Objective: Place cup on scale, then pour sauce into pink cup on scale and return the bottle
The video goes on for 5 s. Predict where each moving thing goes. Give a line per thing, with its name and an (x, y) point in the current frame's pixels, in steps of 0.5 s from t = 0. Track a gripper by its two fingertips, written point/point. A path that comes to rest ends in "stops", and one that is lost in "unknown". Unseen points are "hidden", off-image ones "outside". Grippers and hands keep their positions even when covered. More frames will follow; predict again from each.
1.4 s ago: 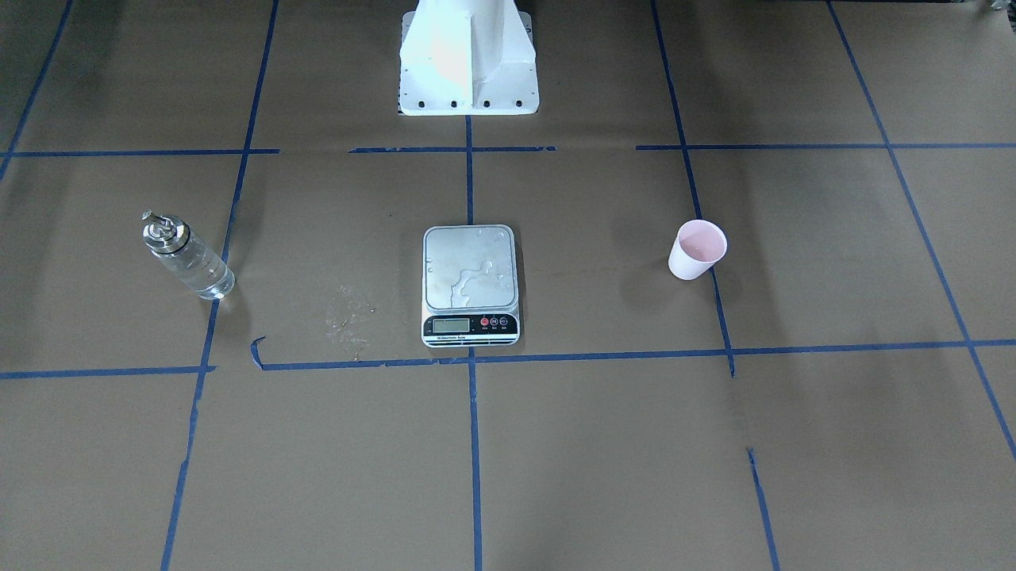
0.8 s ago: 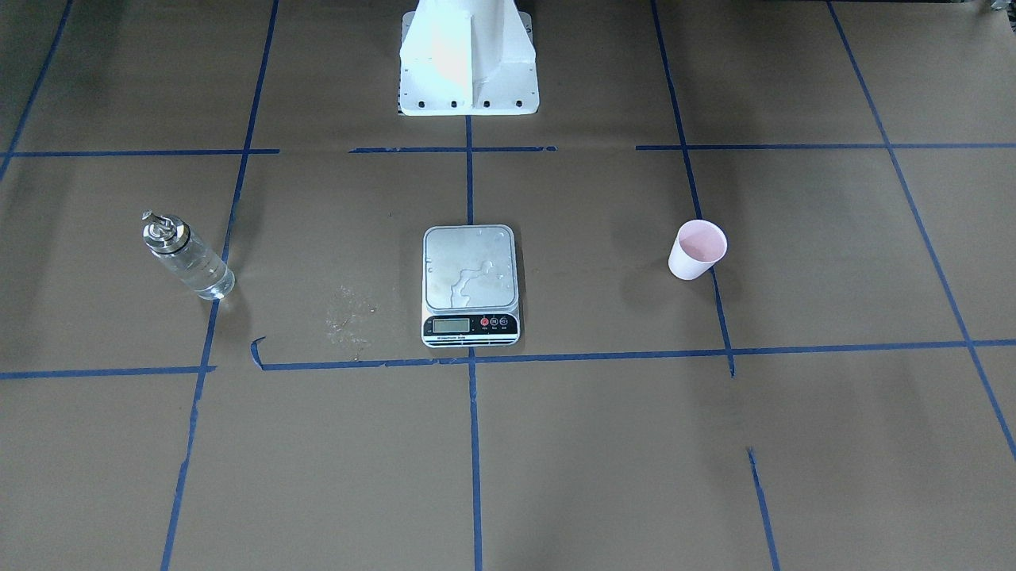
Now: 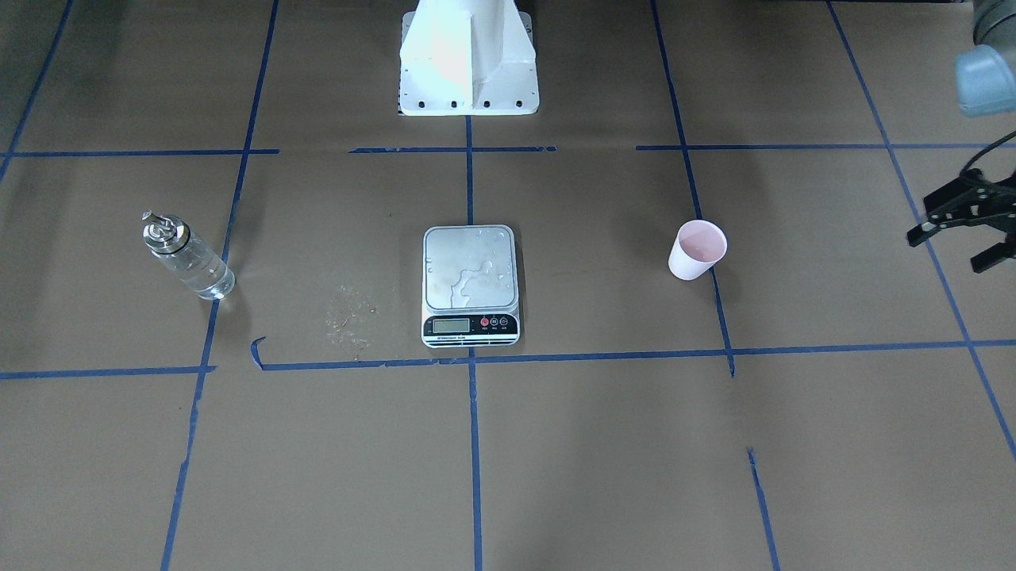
pink cup: (697, 249) (697, 249) (697, 249) (695, 248) (692, 246) (689, 244) (660, 243) (586, 245) (512, 247) (477, 251) (473, 259)
robot's left gripper: (998, 270)/(934, 244) (849, 250)/(790, 240) (798, 236)/(744, 235) (771, 236)/(719, 235) (761, 244)/(711, 243) (731, 247)/(713, 247) (711, 232)/(709, 232) (613, 218)/(611, 218) (509, 230)/(507, 230) (500, 243)/(498, 244) (496, 250)/(493, 250)

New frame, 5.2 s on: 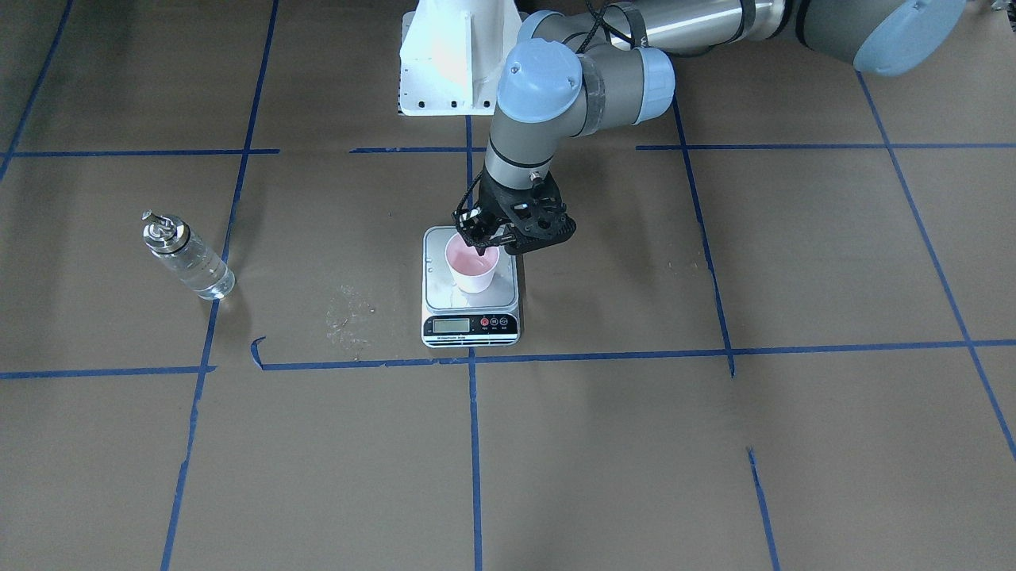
clear bottle with metal spout: (190, 259) (190, 259) (190, 259) (190, 259) (190, 259) (190, 259) (191, 258) (197, 257) (202, 256) (208, 255) (252, 246)
robot's left gripper: (505, 245)/(486, 250) (541, 201)/(480, 210) (623, 206)/(552, 213) (695, 202)/(621, 206) (723, 203)/(648, 206) (755, 209)/(680, 211) (764, 215)/(689, 217) (766, 220)/(691, 224) (765, 223)/(690, 227) (764, 224)/(689, 228) (793, 229)/(715, 229)
robot's right gripper: outside outside outside (143, 117)/(72, 122) (181, 144)/(115, 147) (217, 206)/(152, 208) (226, 243)/(163, 246) (236, 266)/(173, 268) (236, 273)/(180, 274) (236, 268)/(189, 271) (271, 265)/(220, 265)

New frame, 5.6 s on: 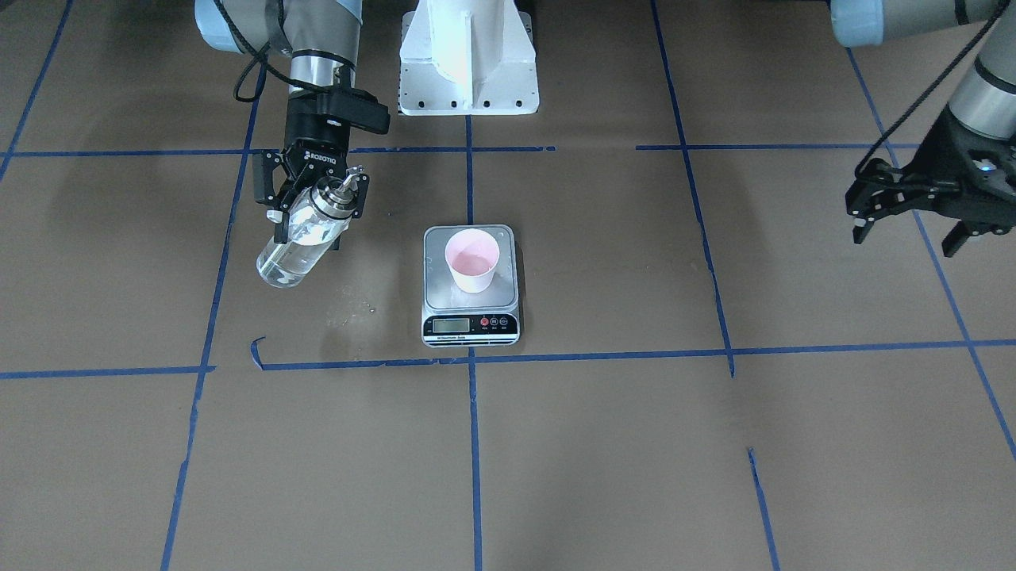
clear bottle with metal spout: (308, 233) (323, 256) (329, 259) (333, 260) (338, 259) (343, 258) (348, 257) (357, 262) (340, 259) (322, 256) (297, 254)
robot's left gripper: (969, 256)/(880, 242) outside/(960, 259) outside/(968, 263) outside/(976, 274) stops
robot's right gripper: (329, 251)/(283, 245) (335, 271)/(300, 261) (343, 286)/(326, 271) (334, 280)/(335, 262) (337, 273)/(345, 254) (341, 271)/(349, 251) (351, 278)/(350, 259) (366, 281)/(352, 265) (381, 279)/(354, 266) (379, 273)/(334, 268) (319, 272)/(270, 268)

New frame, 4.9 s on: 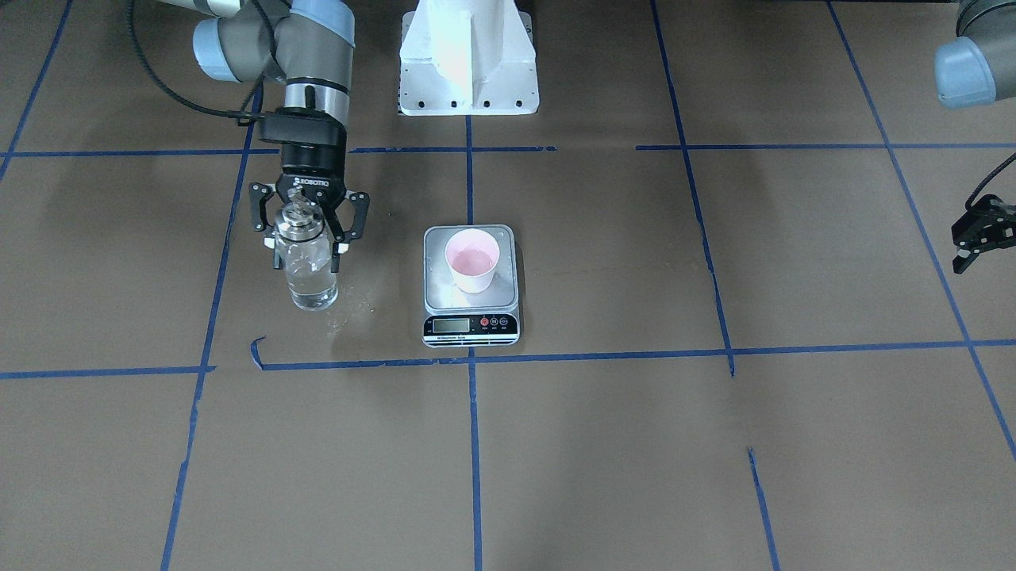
clear bottle with metal spout: (306, 254) (246, 254) (198, 255) (182, 258) (185, 261) stops
robot's left gripper: outside/(984, 274) outside/(984, 273) outside/(987, 272) outside/(998, 269) outside/(1008, 265) outside/(1011, 264) stops
robot's right gripper: (333, 274)/(283, 271) (255, 270)/(208, 266) (219, 275)/(176, 269) (204, 280)/(163, 272) (214, 279)/(175, 271) (209, 283)/(169, 274) (208, 286)/(169, 277) (218, 282)/(162, 270) (218, 264)/(159, 252) (213, 205)/(149, 194) (175, 154)/(106, 153)

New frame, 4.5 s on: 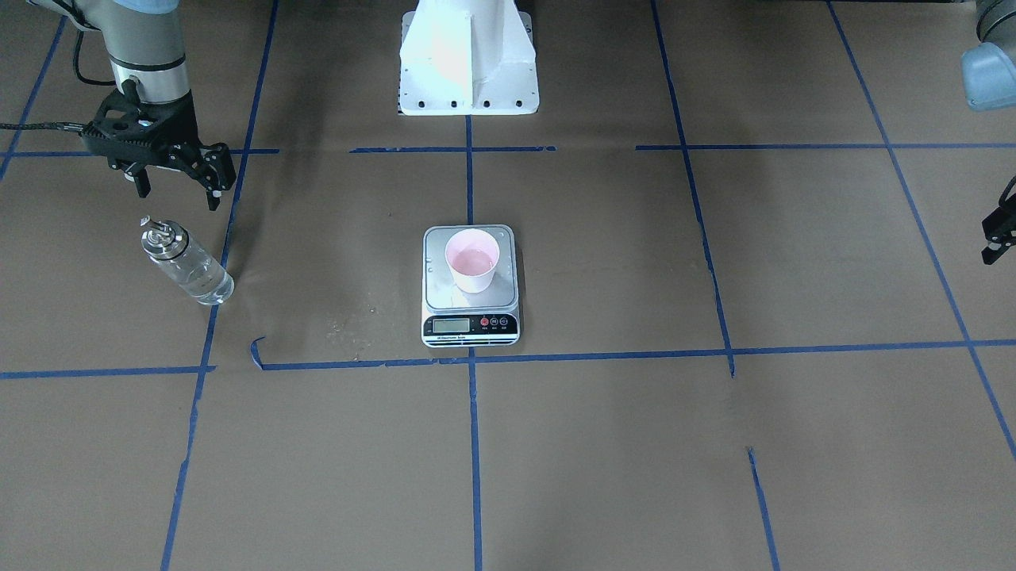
robot's right gripper: (213, 205)/(149, 193) (175, 154)/(106, 153) (33, 153)/outside outside outside outside outside outside stops

